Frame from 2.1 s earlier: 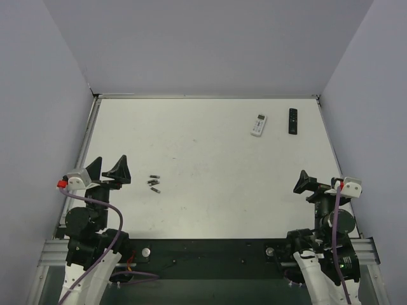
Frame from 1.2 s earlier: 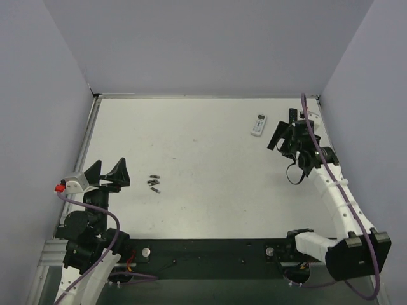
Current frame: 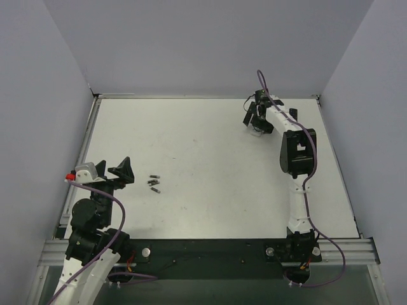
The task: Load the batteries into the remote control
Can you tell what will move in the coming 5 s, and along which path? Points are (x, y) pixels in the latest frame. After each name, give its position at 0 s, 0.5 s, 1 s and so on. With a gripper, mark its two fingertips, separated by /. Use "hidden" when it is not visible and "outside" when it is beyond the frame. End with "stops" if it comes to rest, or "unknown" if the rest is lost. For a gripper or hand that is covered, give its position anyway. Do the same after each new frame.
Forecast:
white remote control: (259, 125) (253, 133) (202, 150) (173, 162) (166, 164) (164, 168) (162, 170) (161, 171) (166, 173) (178, 174) (191, 170)
robot's left gripper: (104, 162)/(127, 157) (108, 161)/(131, 158) (135, 161)/(153, 164) (149, 166)/(164, 169) (152, 165)/(163, 164) (157, 159)/(161, 159) (161, 160)/(162, 162) (160, 163)/(162, 164) (163, 167)/(171, 163) (170, 171)/(180, 167) (163, 156)/(177, 155)
robot's right gripper: (248, 126)/(262, 131) (244, 138)/(252, 140) (199, 159)/(206, 159) (173, 174)/(177, 172) (168, 178)/(170, 176) (167, 181)/(169, 178) (165, 184)/(166, 181) (165, 185)/(166, 181) (167, 189)/(177, 178) (177, 188)/(179, 185) (192, 183)/(194, 182)

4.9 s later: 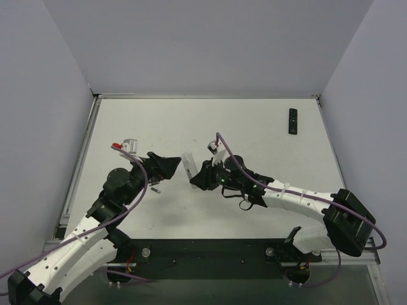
white remote control: (190, 170) (192, 169) (188, 169) (187, 171) (186, 172) (185, 177) (183, 183) stops
white battery cover: (193, 180) (195, 180) (191, 181) (190, 183) (190, 184) (188, 187) (187, 194) stops
robot's left gripper: (165, 158)/(179, 157) (177, 157)/(184, 160) (184, 158)/(187, 162) (186, 158)/(188, 161) (188, 158)/(188, 160) (186, 163)/(188, 164) (185, 174)/(188, 172) (186, 176)/(188, 174) stops
robot's right gripper: (191, 182)/(193, 180) (193, 178)/(194, 177) (189, 182)/(190, 181) (189, 184)/(189, 183) (187, 185)/(187, 184) (191, 193)/(196, 183) (197, 200)/(202, 179) (191, 200)/(192, 187) (188, 197)/(188, 188) (188, 199)/(188, 189) (187, 198)/(187, 193)

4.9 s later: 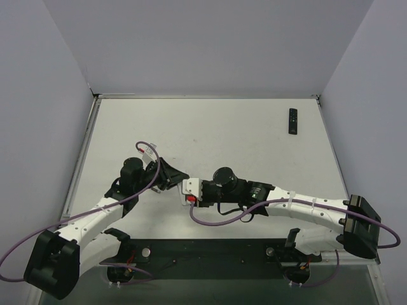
robot's left gripper: (187, 178)/(189, 175) (187, 178)/(190, 175) (193, 185)/(196, 184) (190, 185)/(193, 183) (189, 183)/(192, 180) (189, 182)/(191, 180) (188, 182)/(191, 180) (188, 183)/(190, 180) (187, 183)/(190, 181) (185, 182)/(188, 179) (183, 178)/(186, 176)
robot's right gripper: (187, 198)/(187, 192) (189, 196)/(189, 192) (190, 186)/(190, 184) (191, 195)/(193, 182) (191, 205)/(193, 191) (191, 205)/(192, 194) (191, 204)/(192, 196) (189, 203)/(190, 192) (188, 204)/(189, 193) (187, 200)/(188, 190) (186, 196)/(188, 186)

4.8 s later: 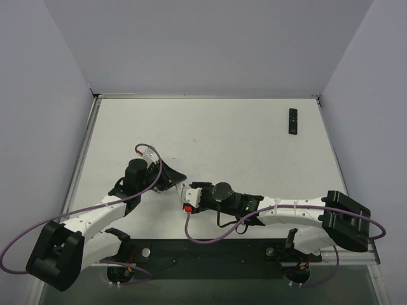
white battery cover: hidden hidden (184, 193) (186, 202) (187, 204) (189, 203) (189, 201) (189, 200) (187, 197) (187, 194) hidden
robot's left gripper: (184, 179)/(187, 177) (183, 177)/(187, 175) (183, 173)/(187, 171) (186, 186)/(190, 184) (185, 188)/(188, 186) (189, 183)/(191, 181) (189, 184)/(191, 181) (189, 184)/(191, 181) (187, 179)/(189, 176) (184, 176)/(187, 173) (186, 174)/(190, 172)
robot's right gripper: (187, 197)/(188, 187) (186, 195)/(188, 185) (187, 191)/(188, 182) (191, 176)/(195, 168) (189, 188)/(195, 171) (192, 203)/(194, 185) (192, 204)/(194, 186) (190, 203)/(192, 185) (189, 195)/(192, 179) (188, 194)/(191, 178) (190, 191)/(194, 176)

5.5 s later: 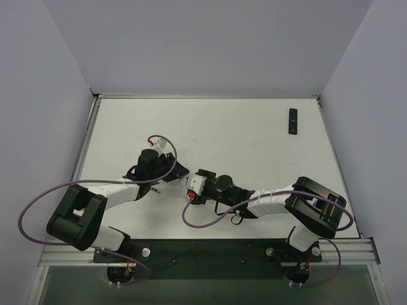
white remote control: (184, 181) (183, 180) (178, 176) (169, 174) (154, 176) (139, 177) (132, 178) (137, 179) (150, 180) (168, 183) (180, 184)
small dark battery: (155, 190) (155, 190) (155, 190) (155, 190) (155, 190) (155, 190) hidden hidden hidden (193, 183) hidden
robot's left gripper: (185, 172)/(189, 171) (183, 173)/(188, 172) (180, 172)/(184, 170) (162, 158)/(167, 156) (135, 164)/(140, 163) (126, 169)/(132, 169) (125, 170)/(131, 169) (125, 170)/(131, 169) (144, 174)/(149, 173) (166, 174)/(169, 175) (179, 173)/(181, 174)
robot's right gripper: (190, 190)/(195, 175) (193, 188)/(198, 173) (198, 186)/(203, 171) (196, 179)/(207, 167) (177, 190)/(183, 181) (161, 192)/(165, 187) (156, 192)/(158, 186) (156, 191)/(157, 188) (181, 198)/(181, 198) (195, 190)/(195, 190) (197, 191)/(197, 191)

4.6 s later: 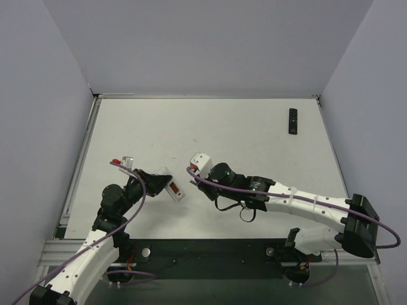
white remote control: (172, 184) (182, 184) (183, 178) (184, 177) (184, 178) (183, 179) (176, 183) (153, 180) (147, 183) (148, 185) (151, 185)
small dark battery: (193, 183) hidden hidden hidden hidden (216, 228) (212, 249) hidden hidden hidden hidden
robot's left gripper: (168, 175)/(171, 175) (181, 173)/(183, 174) (182, 167)/(184, 168) (183, 167)/(185, 168) (184, 168)/(186, 169) (185, 172)/(186, 172) (173, 174)/(176, 173) (146, 169)/(150, 168) (141, 176)/(145, 175) (142, 177)/(147, 176) (146, 177)/(151, 176)
robot's right gripper: (198, 188)/(199, 188) (196, 193)/(196, 192) (196, 192)/(197, 191) (194, 189)/(194, 189) (196, 193)/(196, 193) (197, 188)/(197, 188) (218, 208)/(225, 200) (211, 244)/(215, 237) (212, 245)/(214, 241) (218, 244)/(219, 242) (219, 244)/(220, 242)

